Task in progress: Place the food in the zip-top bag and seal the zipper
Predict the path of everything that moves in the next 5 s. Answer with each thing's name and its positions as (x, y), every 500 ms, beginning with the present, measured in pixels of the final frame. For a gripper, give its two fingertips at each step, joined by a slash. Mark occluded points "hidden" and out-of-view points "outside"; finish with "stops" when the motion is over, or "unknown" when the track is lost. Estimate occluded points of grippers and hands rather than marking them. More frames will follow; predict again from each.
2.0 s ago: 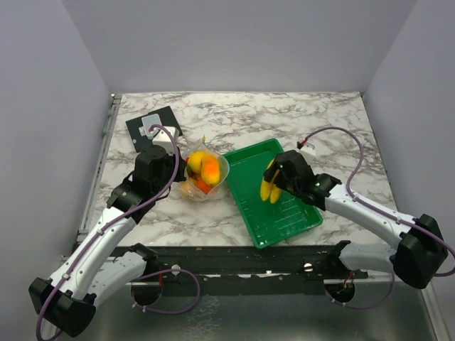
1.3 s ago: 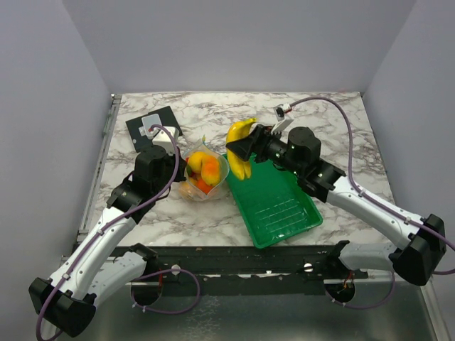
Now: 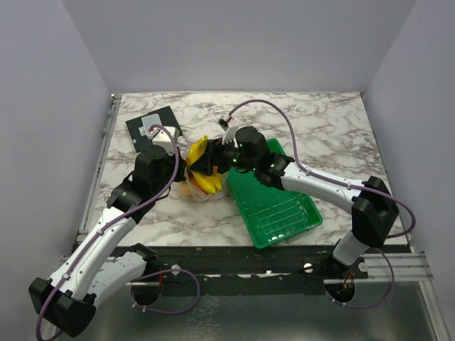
yellow banana bunch: (202, 165) (202, 170) (203, 173) (203, 176) (200, 177) (199, 177) (198, 176) (197, 175) (198, 172) (199, 170) (202, 171)
clear zip-top bag: (203, 173) (203, 173) (203, 173) (203, 174) (203, 175) (203, 175) (201, 175) (198, 176) (195, 180) stops
orange-yellow mango: (210, 172) (212, 175) (213, 177) (213, 178) (214, 178) (213, 178) (212, 179) hidden (199, 190) (202, 189) (204, 189)
orange fruit: (199, 185) hidden hidden hidden (198, 186) (198, 186) (196, 187) (191, 191) (185, 194) stops
robot's left gripper: (185, 161)/(185, 161) (185, 161)/(185, 161) (185, 161)/(185, 161) (185, 161)/(185, 161) (185, 161)/(185, 161) (185, 161)/(185, 161) (185, 162)/(185, 162) (185, 162)/(185, 162) (188, 163)/(188, 163) (194, 165)/(194, 165) (199, 167)/(199, 167)
robot's right gripper: (192, 167)/(204, 163) (190, 173)/(204, 168) (187, 172)/(206, 165) (193, 166)/(212, 159) (203, 169)/(216, 164) (204, 175)/(215, 170) (202, 186)/(214, 180) (207, 184)/(207, 183) (211, 175)/(212, 175) stops

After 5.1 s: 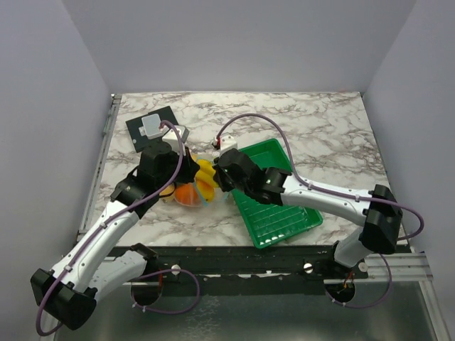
yellow banana bunch: (203, 172) (207, 168) (207, 170) (206, 176) (207, 182) (221, 182) (221, 184) (220, 185) stops
clear zip-top bag: (195, 182) (197, 181) (195, 183) (194, 188) (200, 196) (213, 196) (214, 196) (213, 197) stops
orange-yellow mango: (205, 189) (209, 186) hidden hidden hidden (224, 209) (227, 210) (224, 211) (221, 213) stops
orange fruit: (187, 195) (195, 196) (195, 197) (192, 201) (199, 212) (209, 212) stops
robot's left gripper: (199, 166)/(199, 166) (204, 164)/(204, 164) (208, 167)/(208, 167) (211, 170)/(211, 170) stops
robot's right gripper: (217, 176)/(218, 175) (221, 177)/(221, 176) (215, 174)/(215, 174) (205, 182)/(205, 182) (201, 194)/(206, 183) (211, 190)/(219, 176) (218, 182)/(235, 163) (223, 186)/(240, 169) (223, 193)/(236, 181) (228, 188)/(239, 173) (237, 196)/(242, 178)

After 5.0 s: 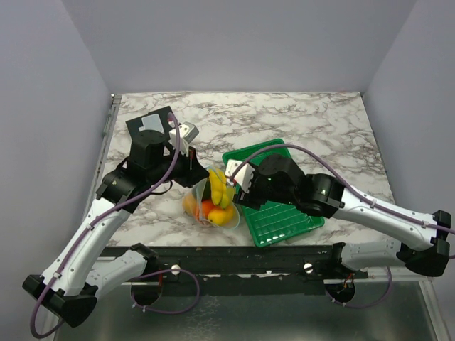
yellow banana bunch: (221, 188) (223, 194) (223, 195) (221, 198) (219, 202) (217, 205) (212, 208) (203, 210) (208, 219) stops
clear zip-top bag: (212, 200) (215, 205) (215, 206) (214, 208) (212, 211) (210, 214) (209, 216) (205, 212) (208, 225) (210, 226) (212, 227)
orange-yellow mango: (221, 215) (226, 220) (226, 222) (223, 224) (217, 228) (211, 232) (205, 233) (192, 227) (200, 241) (203, 242) (205, 243)
orange fruit: (206, 210) (209, 217) (209, 218) (207, 220) (206, 223) (204, 227) (203, 231) hidden hidden hidden hidden
red apple: hidden hidden hidden hidden hidden hidden (233, 202) (240, 206) (241, 209) (241, 206) (240, 204)
robot's left gripper: (209, 173)/(209, 173) (213, 177)/(213, 177) (214, 179)/(214, 179) (214, 181)/(214, 181) (204, 188)/(204, 188) (190, 184)/(198, 190) (187, 174)/(202, 189) (195, 170)/(208, 191) (211, 183)/(216, 209) (215, 192)/(219, 217) (215, 199)/(218, 211)
robot's right gripper: (237, 196)/(242, 178) (235, 190)/(235, 181) (233, 196)/(233, 184) (230, 190)/(230, 190) (227, 183)/(227, 183) (231, 192)/(231, 192) (221, 190)/(221, 190) (213, 195)/(214, 194) (213, 202)/(213, 202) (214, 205)/(214, 204) (216, 201)/(216, 201)

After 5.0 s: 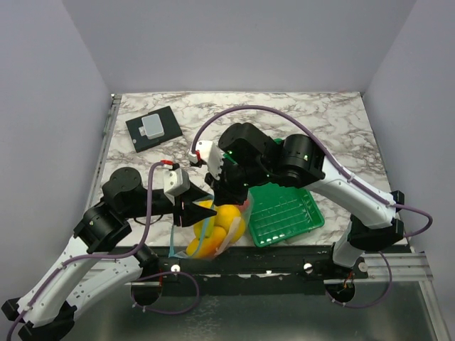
yellow banana bunch: (209, 216) (208, 216) (208, 217) (206, 220) (203, 224) (202, 230) (201, 233) (203, 231) (206, 228) (214, 217) (220, 215)
clear zip-top bag: (212, 227) (211, 226) (212, 227) (210, 230) (207, 232) (207, 240) (207, 244) (208, 244) (210, 243) (212, 229) (214, 226)
orange-yellow mango: (205, 243) (203, 241) (203, 241) (199, 245) (194, 248) (191, 254) (189, 257) (191, 257) (194, 256) (187, 239) (183, 227)
yellow lemon: (227, 217) (227, 217) (227, 218) (224, 224) (223, 229) (223, 238) (222, 242) (223, 241) (225, 238) (220, 229) (216, 228)
red apple: (240, 204) (240, 203) (240, 204) (238, 208) (239, 211) (242, 222) (242, 229) (244, 227) (246, 224) (248, 219) (249, 226)
robot's left gripper: (215, 198)/(218, 211) (218, 204)/(218, 205) (219, 205)/(219, 205) (218, 209)/(218, 209) (217, 214)/(217, 214) (216, 222)/(216, 222) (214, 225)/(214, 225) (214, 225)/(214, 226) (214, 218)/(213, 230) (212, 200)/(216, 227) (210, 190)/(218, 215)
robot's right gripper: (216, 201)/(216, 201) (220, 197)/(220, 197) (221, 195)/(221, 195) (223, 198)/(226, 186) (236, 221)/(236, 197) (228, 222)/(225, 202) (223, 223)/(220, 209) (220, 220)/(220, 220) (218, 219)/(218, 219) (214, 209)/(214, 209) (214, 206)/(214, 206)

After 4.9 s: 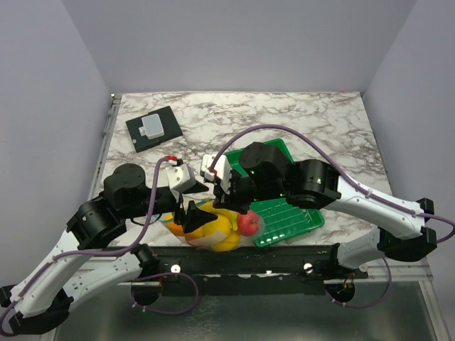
yellow banana bunch: (219, 215) (222, 215) (221, 214) (220, 217) (220, 218) (220, 219) (221, 221) (223, 229) (225, 233) stops
clear zip-top bag: (213, 224) (218, 229) (213, 223) (212, 228) (212, 229) (212, 229) (213, 230) (218, 238) (221, 242) stops
orange-yellow mango: (183, 227) (185, 226) (181, 225) (178, 230) (178, 230) (178, 231) (180, 231) (185, 236) stops
yellow lemon: (216, 227) (217, 231) (212, 225) (212, 229) (212, 230) (211, 230) (211, 232) (214, 240) (216, 244) stops
red apple: (248, 223) (251, 232) (248, 224) (247, 229) (246, 230) (246, 231) (246, 232) (251, 243) (253, 247) stops
robot's left gripper: (210, 190)/(218, 216) (211, 193)/(218, 215) (213, 207)/(213, 207) (212, 209)/(212, 209) (214, 210)/(214, 210) (212, 212)/(212, 212) (212, 212)/(212, 212) (211, 203)/(214, 221) (213, 204)/(215, 224) (217, 212)/(217, 224) (217, 216)/(217, 219)
robot's right gripper: (213, 205)/(213, 205) (215, 206)/(215, 206) (215, 206)/(215, 206) (216, 210)/(217, 200) (209, 208)/(210, 202) (208, 213)/(209, 204) (210, 209)/(210, 209) (212, 217)/(212, 217) (214, 224)/(214, 224) stops

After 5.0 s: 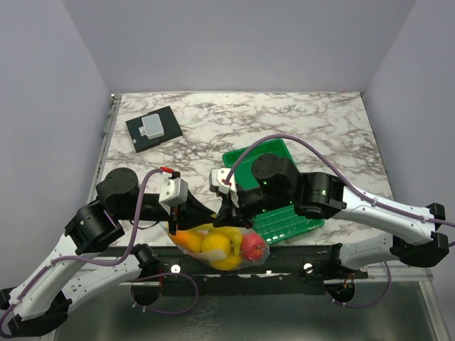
yellow banana bunch: (225, 233) (225, 232) (237, 228) (243, 215) (239, 194) (244, 179) (249, 164) (251, 156) (252, 152) (257, 144) (251, 151)
clear zip-top bag: (221, 242) (222, 242) (233, 237) (240, 229) (229, 210) (235, 197) (242, 183) (247, 174) (250, 167) (257, 158) (249, 166)
orange-yellow mango: (187, 239) (188, 237) (199, 231) (205, 228) (211, 221) (219, 210) (230, 197) (237, 187) (239, 174) (242, 150) (229, 152)
yellow lemon: (215, 244) (218, 243) (227, 239) (237, 230) (244, 208) (249, 194) (256, 179) (260, 170) (260, 166) (261, 161) (251, 168)
orange fruit: hidden hidden hidden (217, 241) (225, 229) (231, 218) (240, 206) (247, 197) (247, 195) hidden (229, 176)
red apple: (252, 247) (255, 246) (265, 244) (274, 233) hidden hidden hidden hidden hidden (297, 168) (282, 184)
robot's left gripper: (217, 216)/(217, 219) (219, 215)/(219, 216) (220, 213)/(220, 213) (218, 209)/(218, 209) (212, 204)/(213, 204) (212, 202)/(212, 202) (214, 199)/(214, 200) (212, 200)/(213, 201) (211, 199)/(211, 200) (202, 187)/(209, 197) (196, 179)/(209, 194)
robot's right gripper: (213, 224)/(213, 224) (215, 222)/(215, 222) (226, 216)/(226, 216) (236, 201)/(236, 201) (241, 178)/(241, 178) (248, 162)/(248, 162) (263, 143)/(263, 143) (270, 131)/(270, 131) (269, 130)/(269, 130) (269, 131)/(269, 131) (259, 139)/(259, 139)

